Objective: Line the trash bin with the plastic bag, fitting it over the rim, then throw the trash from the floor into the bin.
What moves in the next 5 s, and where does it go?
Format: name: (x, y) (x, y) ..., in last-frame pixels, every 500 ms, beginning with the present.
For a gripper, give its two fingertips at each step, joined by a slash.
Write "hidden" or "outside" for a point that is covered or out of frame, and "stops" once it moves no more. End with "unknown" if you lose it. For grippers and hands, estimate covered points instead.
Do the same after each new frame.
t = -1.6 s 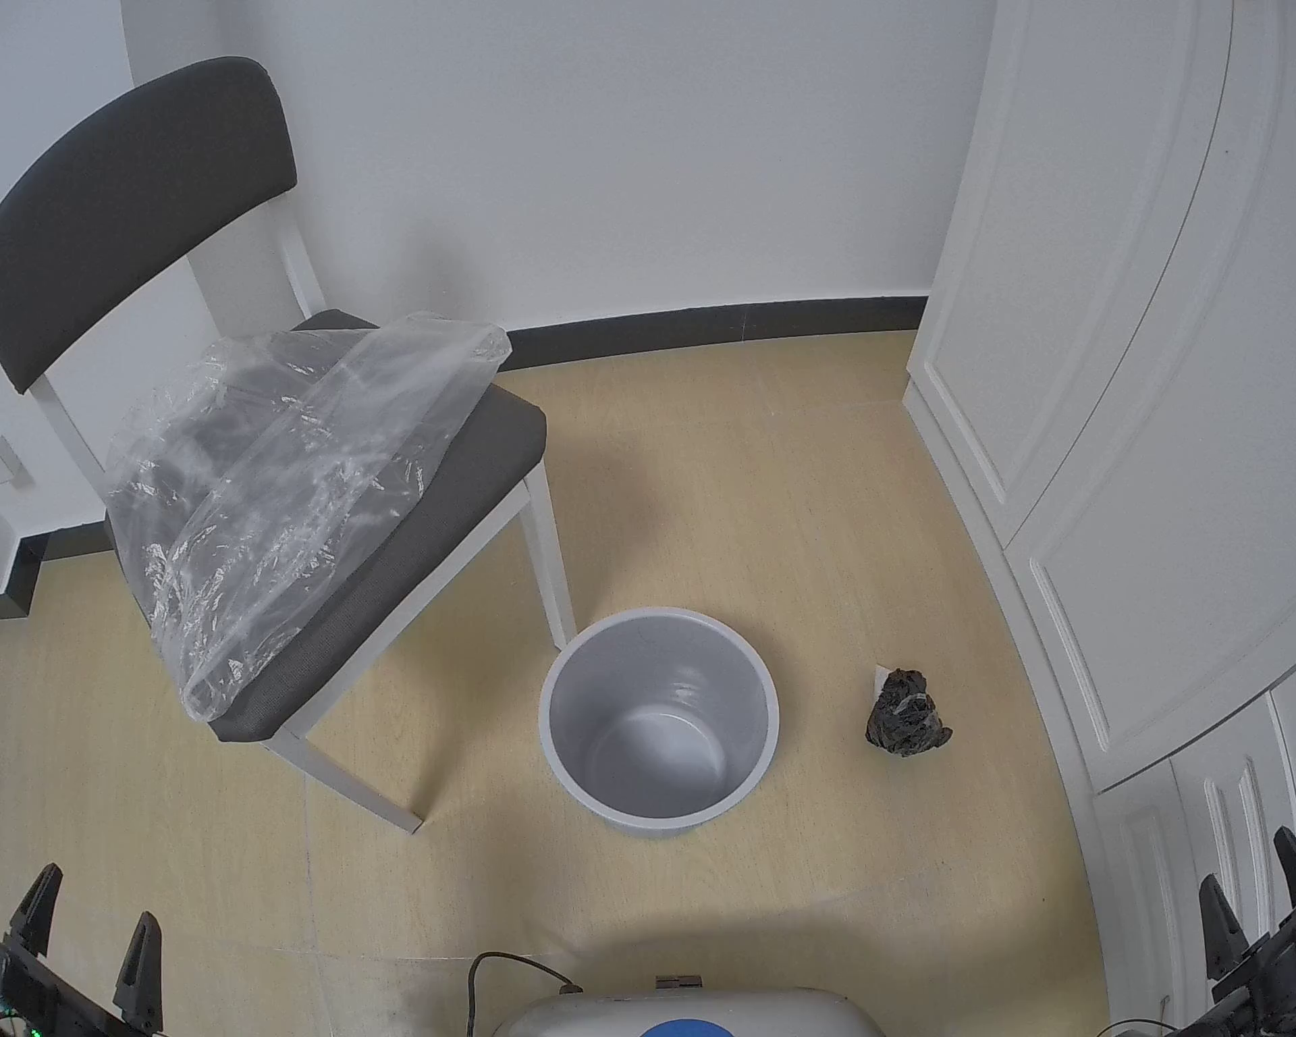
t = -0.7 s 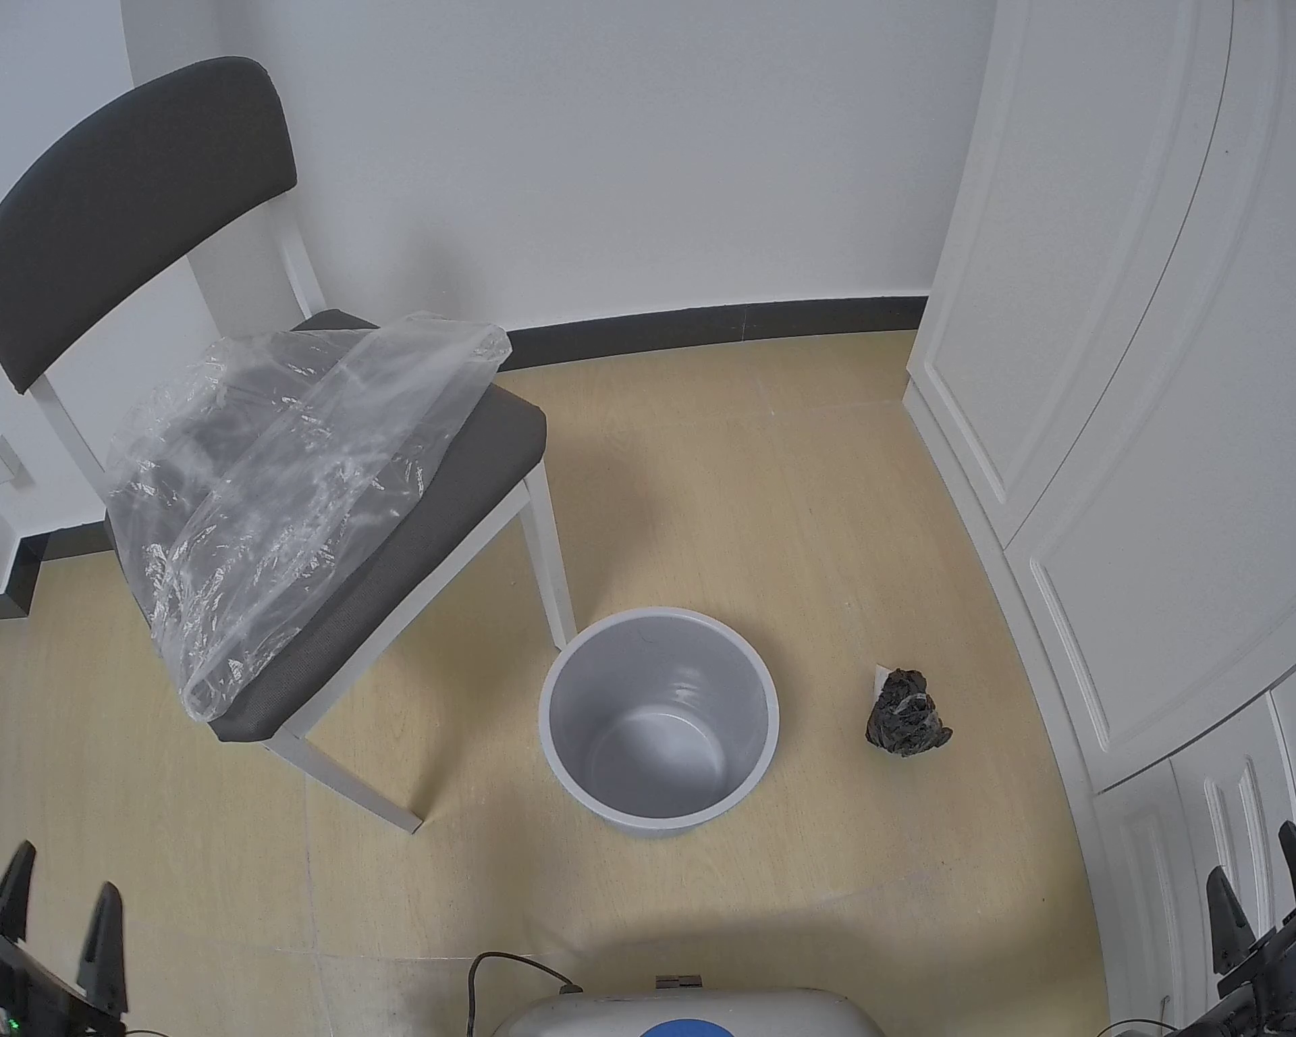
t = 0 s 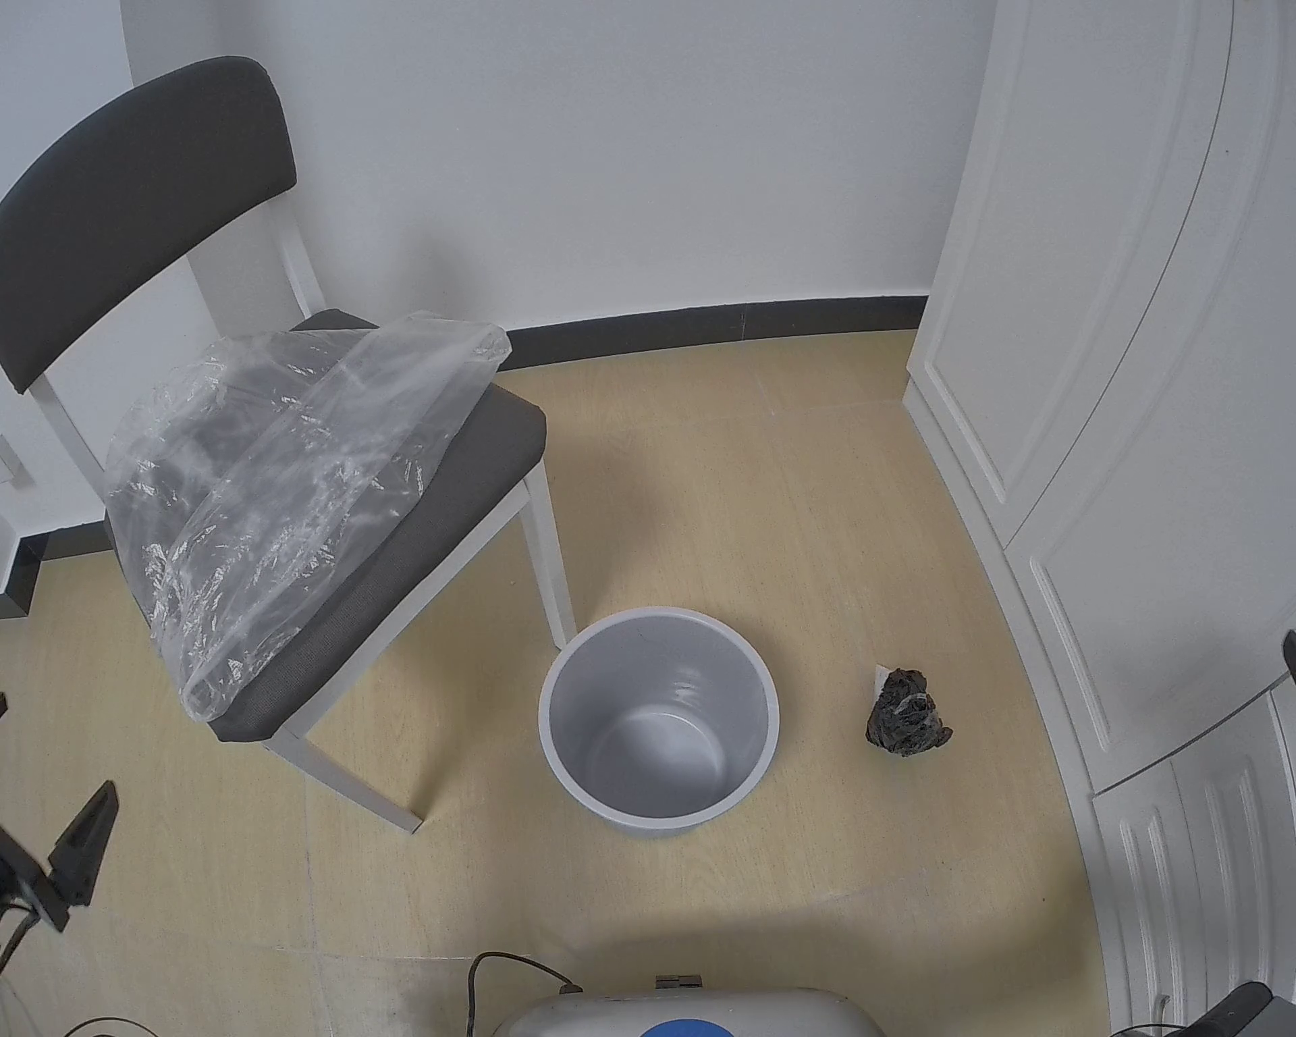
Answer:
clear plastic bag: (288, 482) (288, 482) (288, 482) (288, 480) (288, 473) (299, 457) (365, 406) (477, 377) (591, 378) (594, 386) (577, 397)
robot's left gripper: (8, 700)/(112, 788) (104, 631)/(200, 712) (128, 608)/(220, 681) (130, 604)/(219, 679) (168, 639)/(173, 644) (170, 590)/(176, 594) (236, 346)/(243, 350) (333, 211)/(343, 215) (293, 149)/(302, 152) (332, 119)/(342, 122) (369, 83)/(381, 85)
robot's right gripper: outside (1213, 603)/(1278, 578) (1198, 608)/(1265, 586) (1195, 602)/(1260, 586) (1194, 603)/(1259, 587) (1165, 497)/(1225, 519) (1049, 541)/(1121, 557) (1001, 577)/(1079, 592) (1014, 575)/(1091, 591) (1051, 570)/(1109, 579) (920, 631)/(997, 643)

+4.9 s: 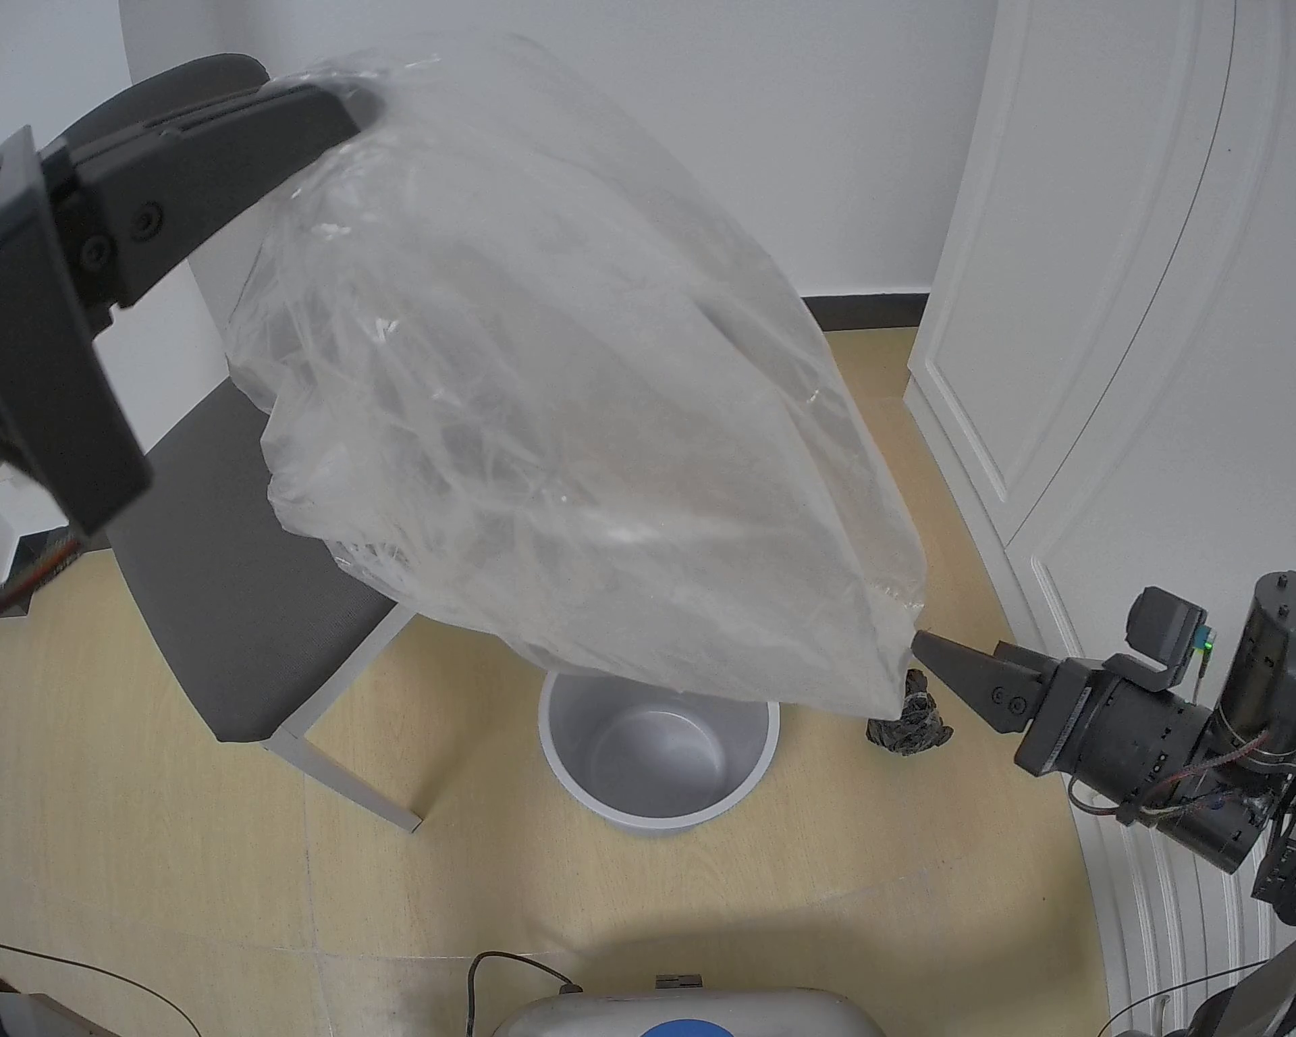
clear plastic bag: (573, 393) (594, 414) (616, 435) (656, 477) (687, 522) (678, 580) (670, 639) (679, 673) (707, 725) (751, 800) (745, 839)
robot's left gripper: (364, 87)/(375, 89) (391, 69)/(404, 71) (395, 62)/(408, 65) (389, 192)/(401, 199) (359, 321)/(369, 323) (311, 532)/(319, 532) (283, 548)/(290, 548) (294, 599)/(300, 600) (352, 691)/(359, 695) (542, 707)/(551, 711) (716, 751)/(724, 756)
robot's right gripper: (930, 631)/(1006, 641) (901, 642)/(981, 657) (924, 646)/(973, 655) (990, 628)/(995, 628) (1026, 598)/(1031, 599) (1038, 596)/(1043, 596) (1034, 600)/(1039, 600) (1038, 604)/(1042, 604) (1052, 591)/(1057, 591) (931, 649)/(937, 646) (813, 708)/(820, 704)

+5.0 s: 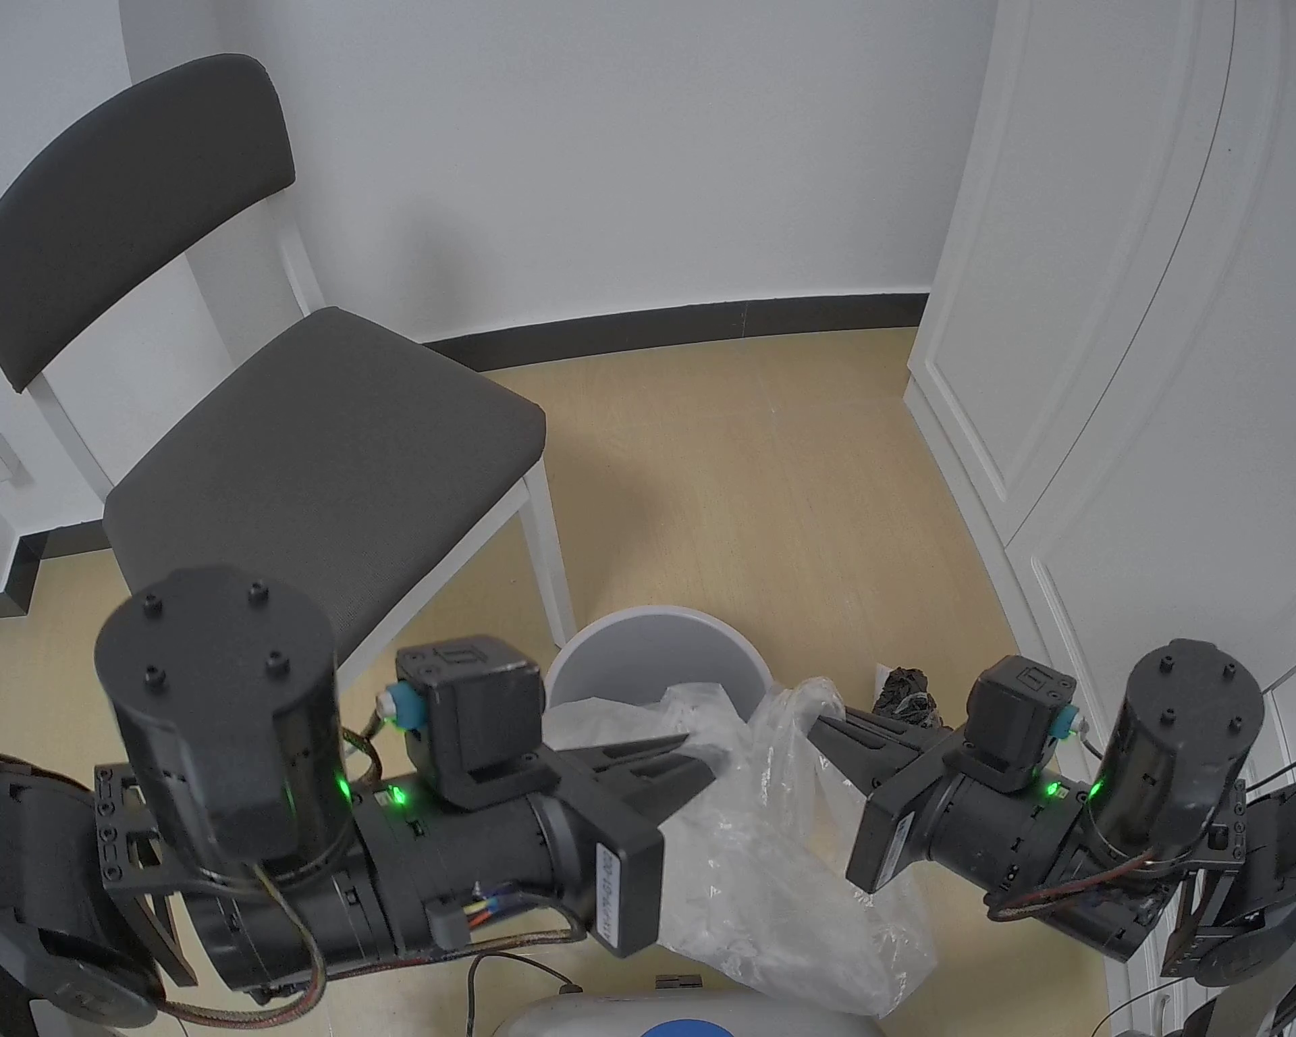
clear plastic bag: (745, 839) (749, 815) (752, 792) (750, 770) (725, 754) (719, 750) (720, 749) (719, 736) (709, 725) (691, 739) (678, 743)
robot's left gripper: (716, 751)/(724, 756) (729, 700)/(736, 704) (727, 719)/(735, 722) (708, 653)/(715, 656) (691, 656)/(697, 658) (680, 679)/(685, 681) (673, 668)/(678, 669) (659, 655)/(663, 655) (603, 635)/(607, 635) (539, 672)/(543, 673) (486, 687)/(490, 689)
robot's right gripper: (813, 708)/(820, 704) (833, 670)/(839, 667) (839, 666)/(845, 664) (805, 635)/(811, 634) (779, 648)/(784, 647) (794, 645)/(799, 644) (799, 669)/(804, 669) (790, 618)/(795, 619) (790, 611)/(794, 612) (825, 633)/(830, 634) (877, 676)/(882, 676)

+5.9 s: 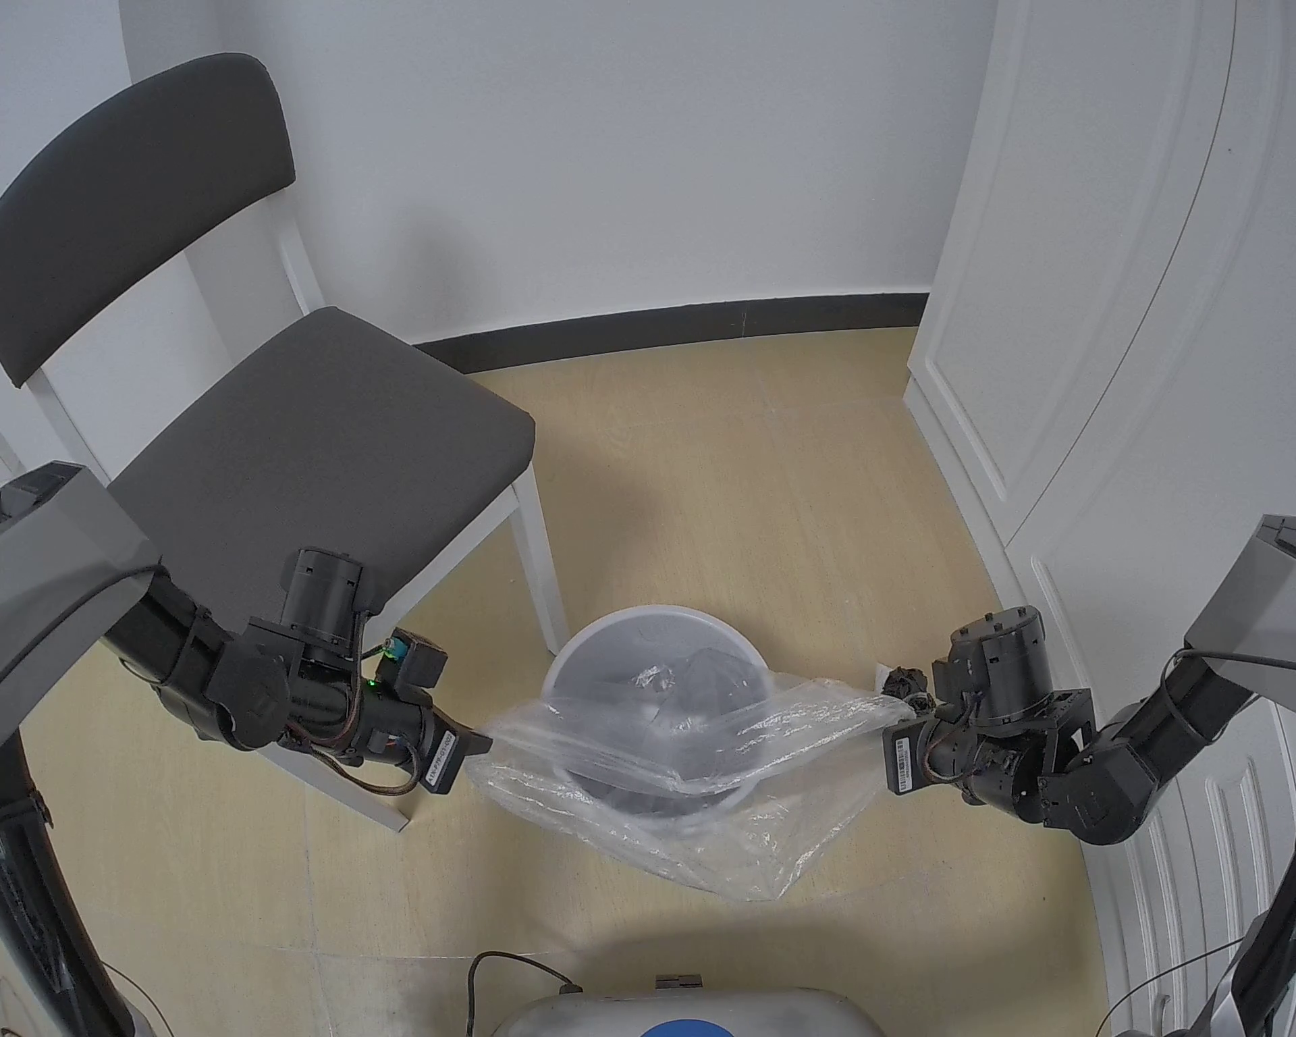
robot's left gripper: (485, 743)/(489, 746) (498, 748)/(502, 751) (495, 720)/(499, 723) (478, 715)/(482, 718) (501, 733)/(504, 736) (500, 723)/(504, 726) (467, 704)/(537, 757) (467, 683)/(541, 743) (559, 651)/(643, 730) (633, 705)/(701, 789) (666, 723)/(728, 804)
robot's right gripper: (907, 718)/(912, 717) (901, 729)/(906, 728) (865, 717)/(870, 715) (864, 722)/(869, 721) (866, 728)/(871, 727) (860, 733)/(884, 726) (834, 734)/(926, 705) (844, 711)/(938, 677) (877, 677)/(972, 646) (955, 608)/(1045, 589) (982, 577)/(1071, 562)

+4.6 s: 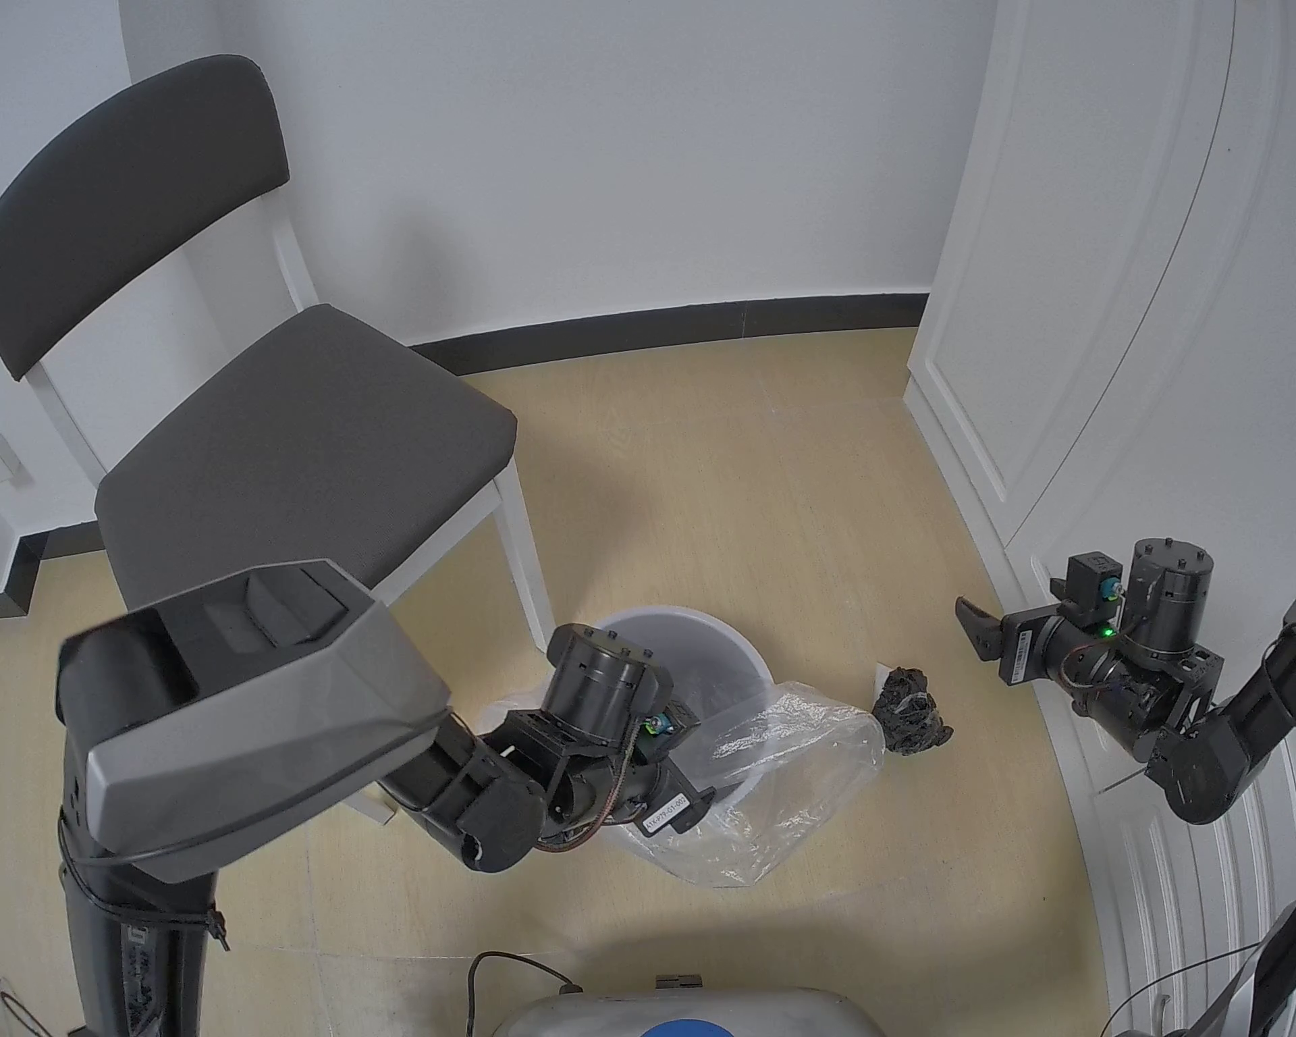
clear plastic bag: (682, 766) (682, 766) (682, 766) (682, 757) (675, 741) (666, 722) (659, 710) (658, 708) (664, 714) stops
robot's left gripper: (642, 709)/(709, 792) (672, 721)/(734, 801) (690, 718)/(749, 793) (713, 729)/(717, 733) (668, 637)/(672, 641) (661, 569)/(664, 573) (655, 570)/(658, 574) (645, 562)/(649, 568) (608, 512)/(670, 587) (596, 588)/(657, 670) (583, 584)/(646, 668)
robot's right gripper: (966, 596)/(1055, 578) (984, 575)/(1072, 561) stops

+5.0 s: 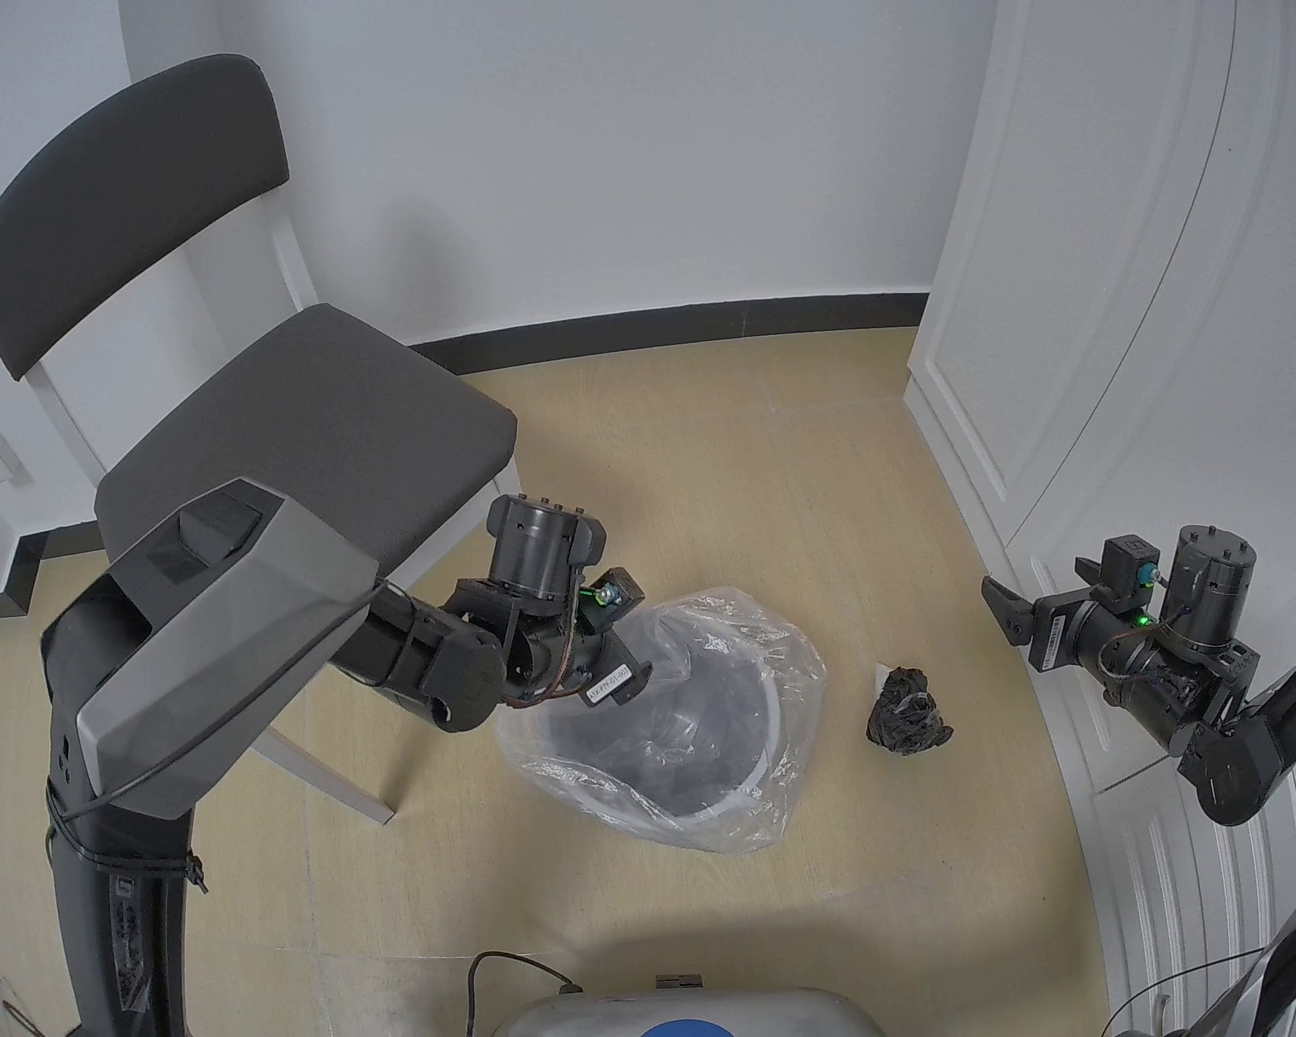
robot's left gripper: (583, 584)/(646, 668) (611, 636)/(668, 720) (616, 645)/(647, 694) (599, 638)/(602, 643) (563, 592)/(567, 596) (561, 571)/(565, 575) (562, 587)/(566, 591) (524, 552)/(591, 616) (506, 532)/(594, 601) (510, 509)/(626, 559) (496, 503)/(623, 553)
robot's right gripper: (992, 575)/(1081, 558) (993, 577)/(1081, 558) (996, 574)/(1084, 556) (998, 572)/(1086, 554) (998, 572)/(1086, 555) (999, 572)/(1087, 555) (999, 572)/(1086, 555) (988, 576)/(1075, 555) (974, 560)/(1058, 532) (979, 541)/(1072, 510) (1036, 539)/(1131, 526)

